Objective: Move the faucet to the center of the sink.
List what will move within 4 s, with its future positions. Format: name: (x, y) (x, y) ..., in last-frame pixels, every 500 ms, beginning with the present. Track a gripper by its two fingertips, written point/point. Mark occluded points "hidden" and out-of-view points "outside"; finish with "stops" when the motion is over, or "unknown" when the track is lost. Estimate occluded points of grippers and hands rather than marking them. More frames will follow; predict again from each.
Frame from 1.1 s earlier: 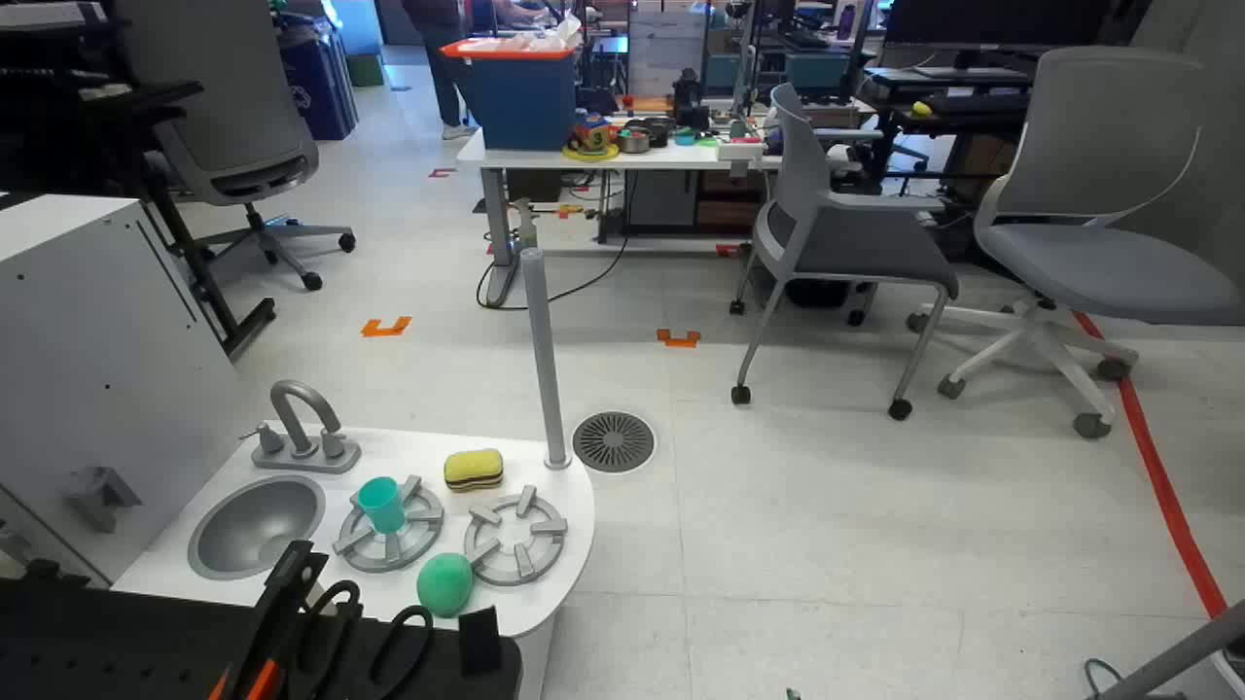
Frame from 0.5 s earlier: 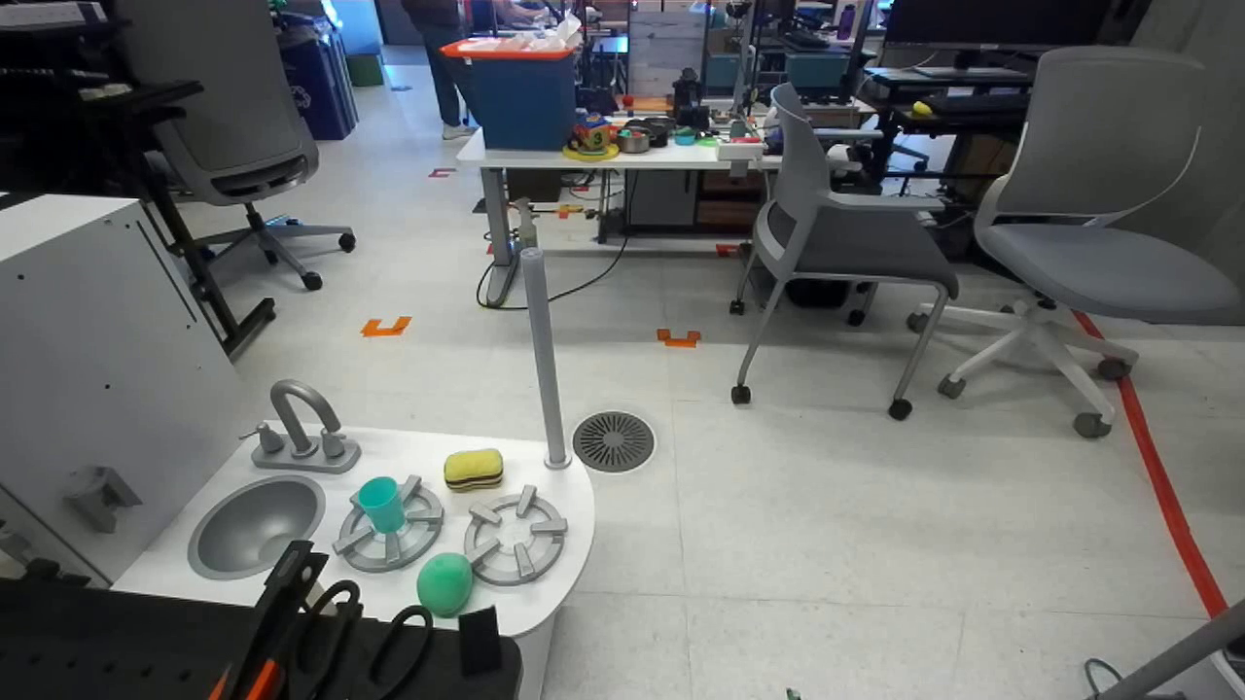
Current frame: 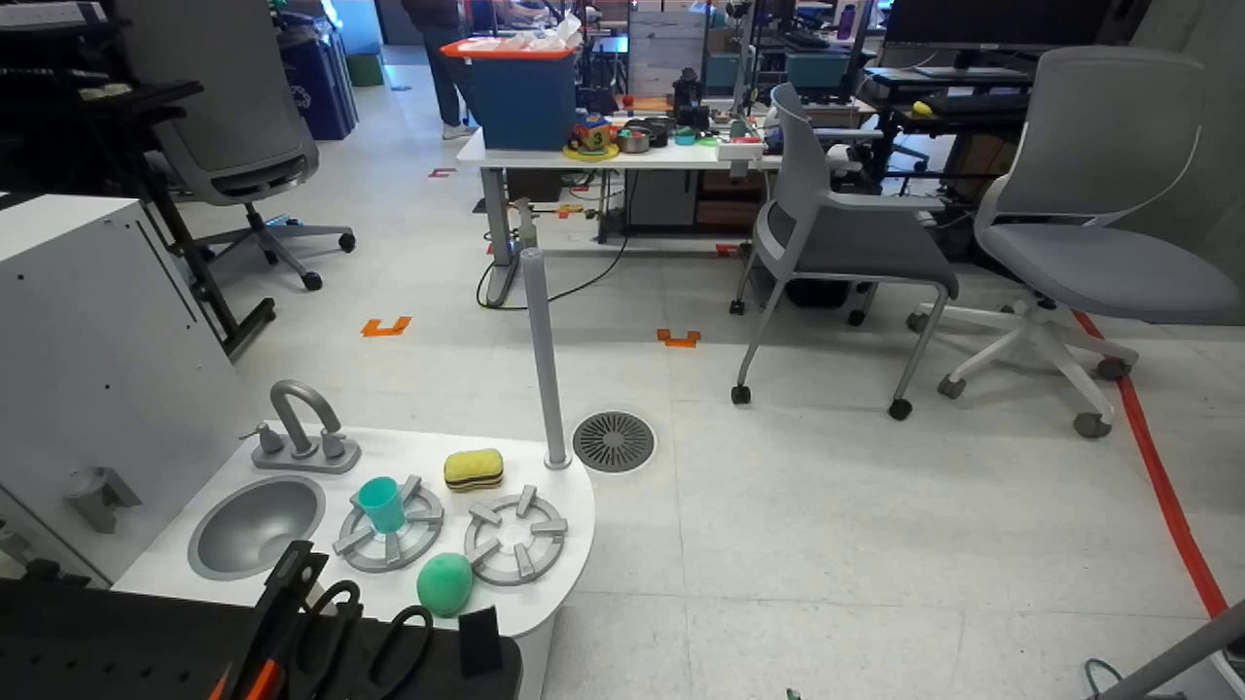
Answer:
gray toy faucet: (302, 412) (302, 412) (302, 412) (302, 412) (302, 412) (301, 413) (290, 418) (275, 420) (274, 420)
gripper: outside (255, 279)/(163, 285) (344, 371)/(271, 387) (344, 413)/(275, 440) (344, 387)/(282, 418) (338, 401)/(278, 434) (306, 421)/(241, 454) (260, 442)/(184, 471) (240, 443)/(158, 459)

